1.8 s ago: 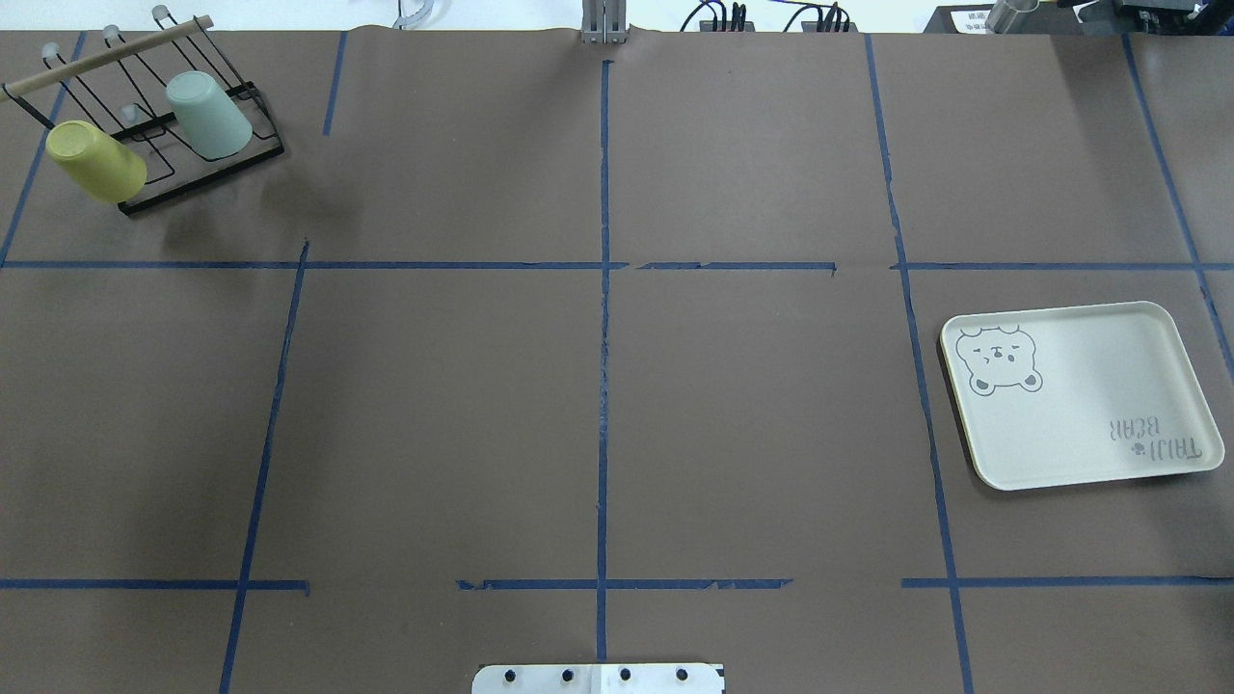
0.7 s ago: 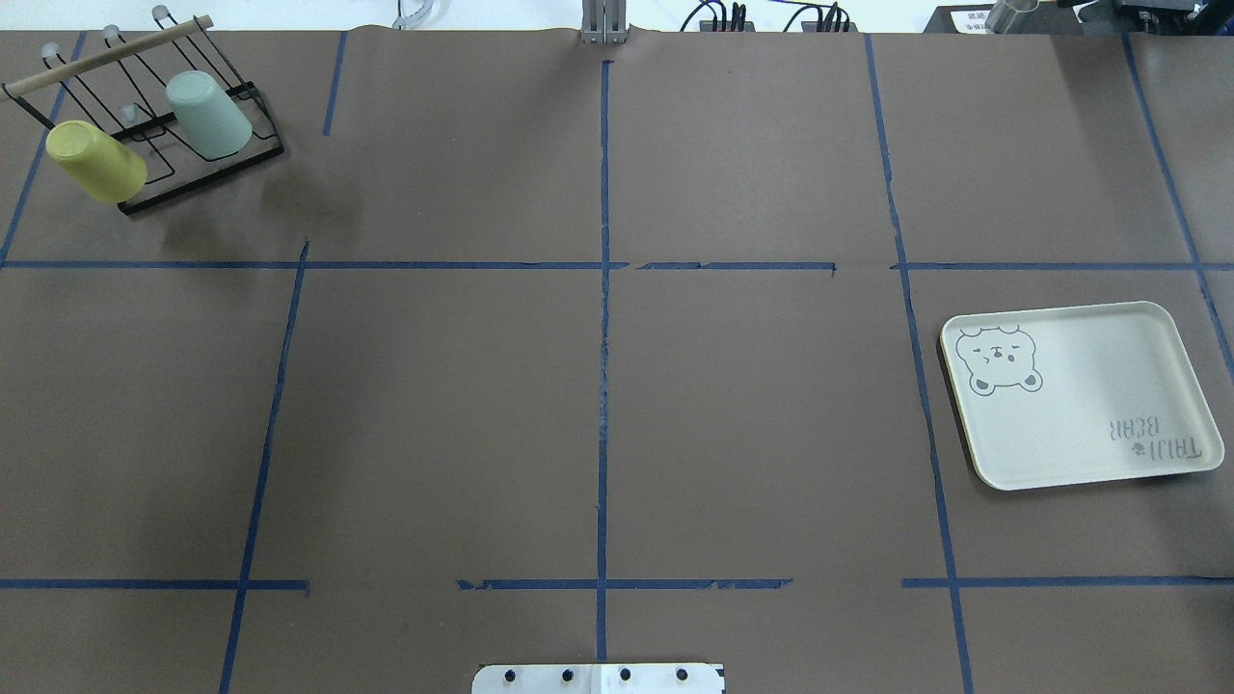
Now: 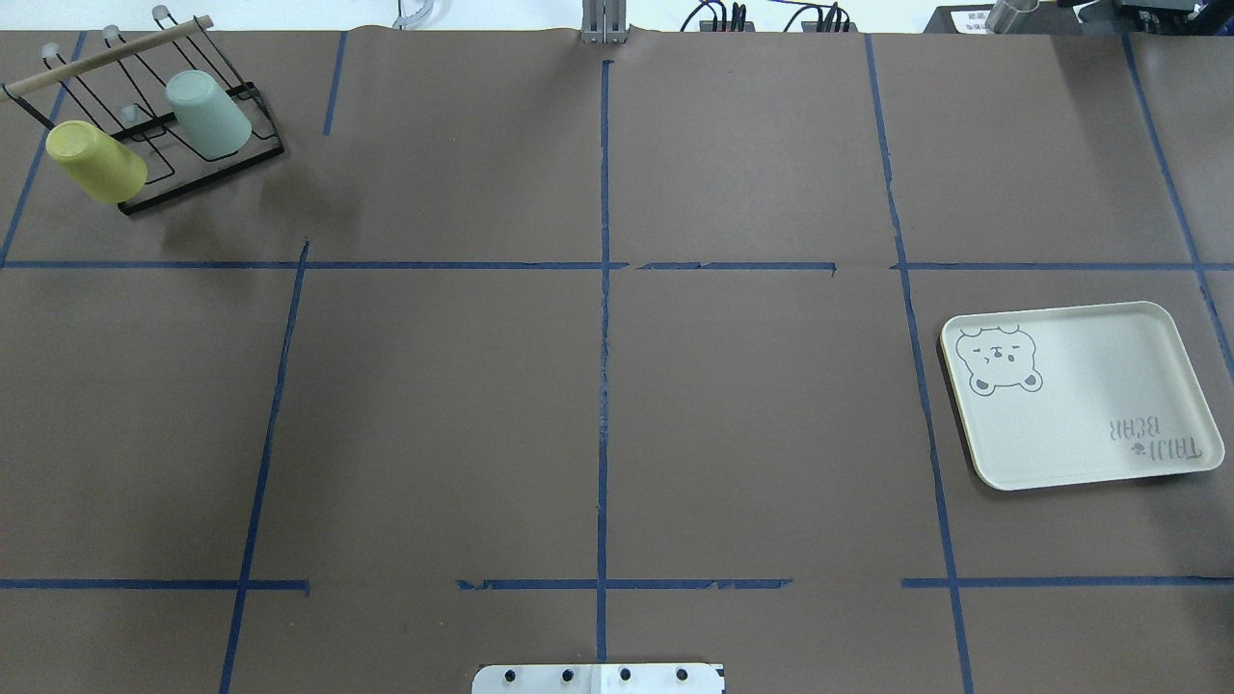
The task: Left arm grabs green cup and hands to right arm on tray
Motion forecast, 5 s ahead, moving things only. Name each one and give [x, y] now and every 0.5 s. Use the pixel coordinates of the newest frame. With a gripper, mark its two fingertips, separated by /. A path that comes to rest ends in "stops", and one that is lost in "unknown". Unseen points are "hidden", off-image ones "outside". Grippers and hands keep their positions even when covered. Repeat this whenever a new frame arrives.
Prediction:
robot's left gripper: outside outside outside/[48, 198] [86, 129]/[164, 132] [150, 107]/[228, 110] [161, 90]/[238, 94] [156, 87]/[233, 91] [157, 90]/[233, 93] [158, 95]/[233, 97] [166, 99]/[232, 101] [172, 102]/[233, 104]

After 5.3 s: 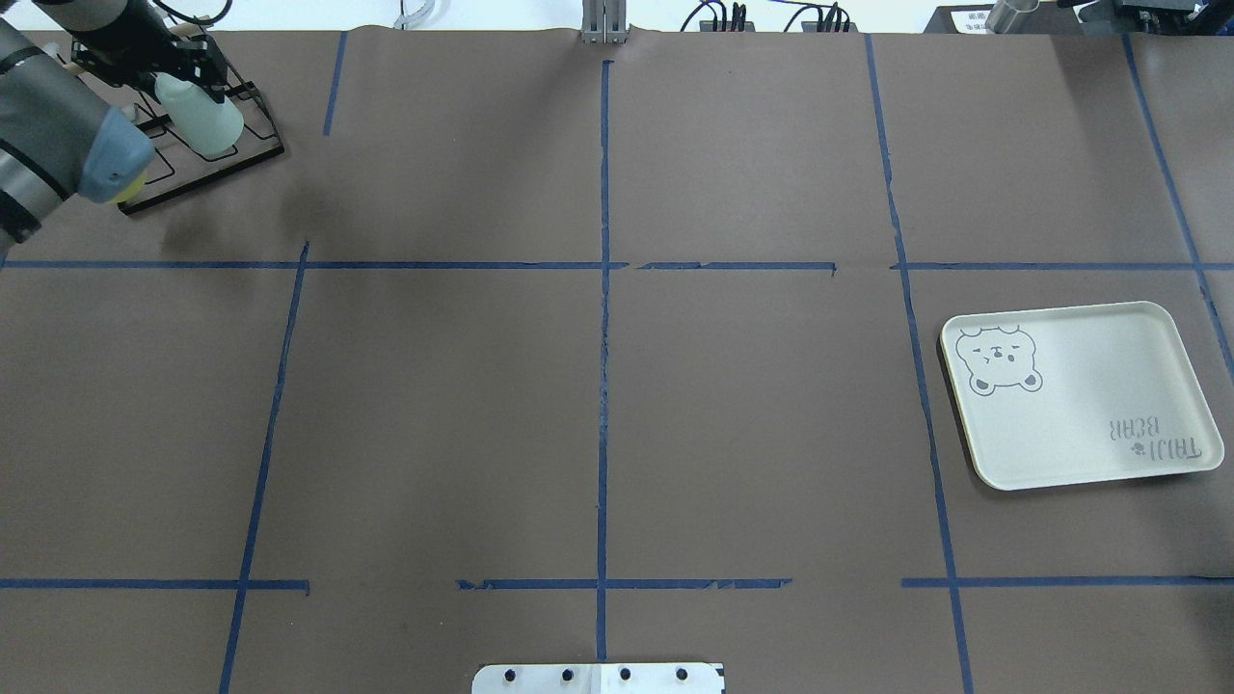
pale green cup: [199, 112] [124, 81] [153, 80] [292, 136] [414, 188] [508, 225] [602, 263] [636, 271] [656, 272] [667, 294] [678, 312]
robot's left gripper: [165, 98]/[217, 97] [87, 68]/[142, 64] [97, 60]/[151, 46] [268, 141]/[312, 110] [432, 212]/[466, 172] [541, 258]/[559, 210] [589, 291]/[596, 239] [628, 301]/[636, 243] [641, 301]/[645, 238] [651, 323]/[652, 256] [663, 345]/[664, 277]
robot's right gripper: outside outside outside [1227, 372]/outside [1102, 317]/[1157, 316] [961, 271]/[1013, 293] [882, 251]/[922, 296] [823, 253]/[853, 308] [808, 231]/[809, 304] [804, 222]/[791, 302] [788, 253]/[773, 330]

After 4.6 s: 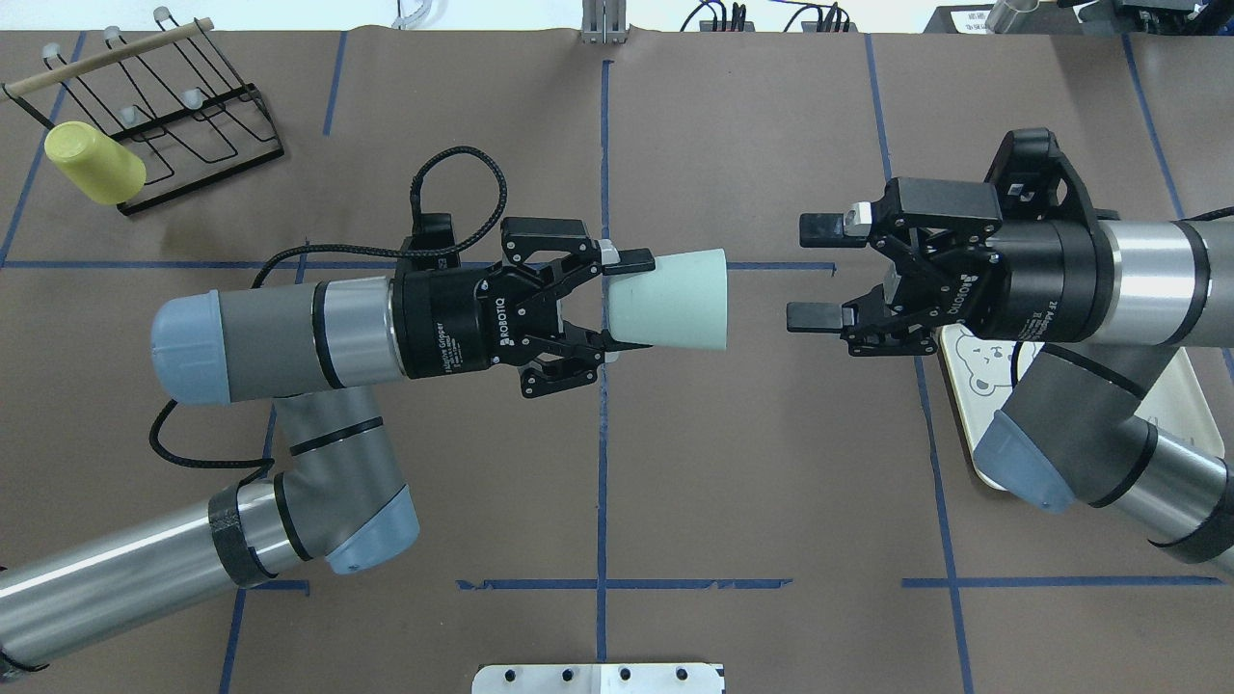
pale green cup: [669, 301] [681, 316] [692, 334] [703, 337] [711, 339] [711, 338] [709, 337] [714, 341] [746, 350] [878, 326] [996, 272]
robot's left gripper: [654, 330]/[655, 263] [667, 348]/[668, 280] [677, 364]/[679, 296] [687, 368]/[689, 299] [694, 368]/[697, 300] [693, 367]/[696, 298] [693, 366]/[695, 297] [683, 374]/[685, 284] [676, 371]/[677, 272] [668, 355]/[670, 257] [654, 311]/[670, 220]
robot's right gripper: [800, 232]/[786, 311] [783, 250]/[768, 328] [775, 234]/[757, 314] [767, 233]/[749, 312] [747, 259]/[734, 322] [732, 290]/[727, 321] [732, 299]/[729, 317] [735, 306]/[734, 308] [769, 318]/[769, 320] [910, 297]/[909, 300] [1022, 252]/[1022, 253]

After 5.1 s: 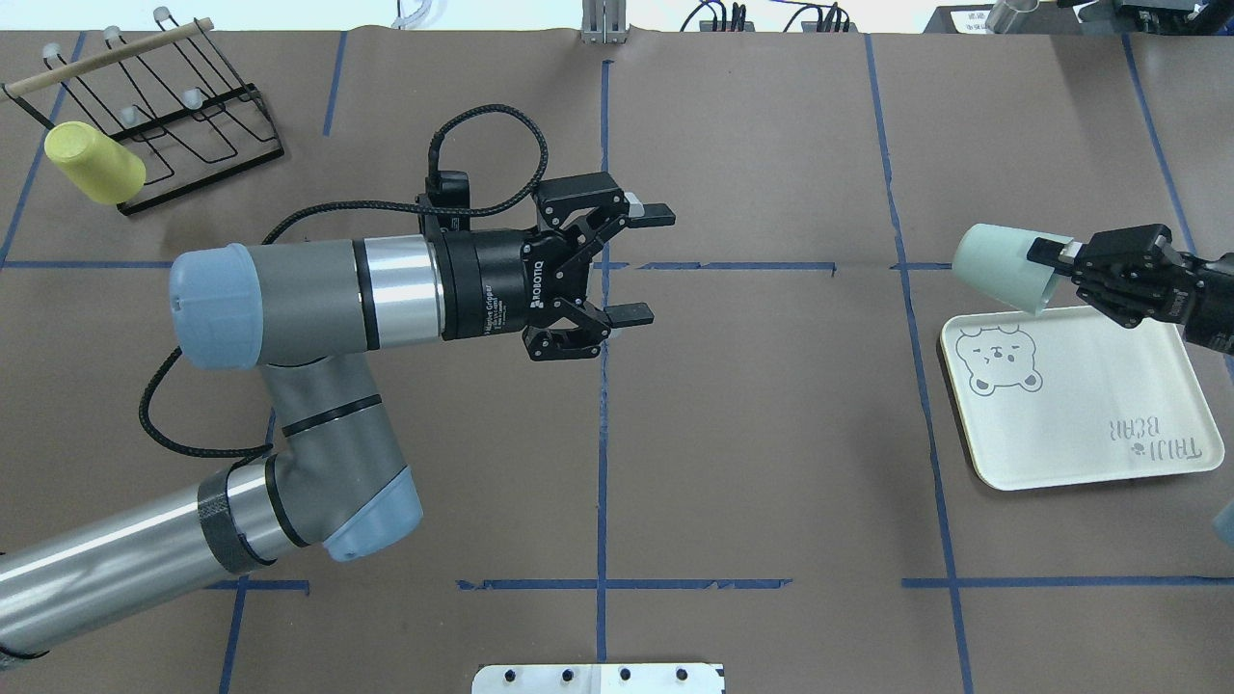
pale green cup: [1010, 266] [1088, 292] [1125, 341] [1136, 374] [1139, 370] [1130, 367] [1124, 372] stops
robot's left gripper: [651, 308]/[672, 220] [570, 299]/[627, 244] [408, 267]/[489, 237] [342, 249]/[432, 232] [339, 249]/[430, 231] [340, 248]/[431, 231] [341, 249]/[432, 231] [341, 250]/[432, 232] [338, 247]/[429, 230] [237, 251]/[331, 255] [4, 221]/[101, 251]
robot's right gripper: [1029, 249]/[1029, 250] [1089, 263]/[1090, 264] [1106, 341]/[1107, 341] [1120, 375]/[1122, 375] [1110, 364]/[1112, 363] [1106, 361]/[1108, 361] [1100, 369]/[1102, 368] [1086, 377]/[1098, 374] [1071, 361]/[1133, 344] [1149, 293]/[1227, 285] outside

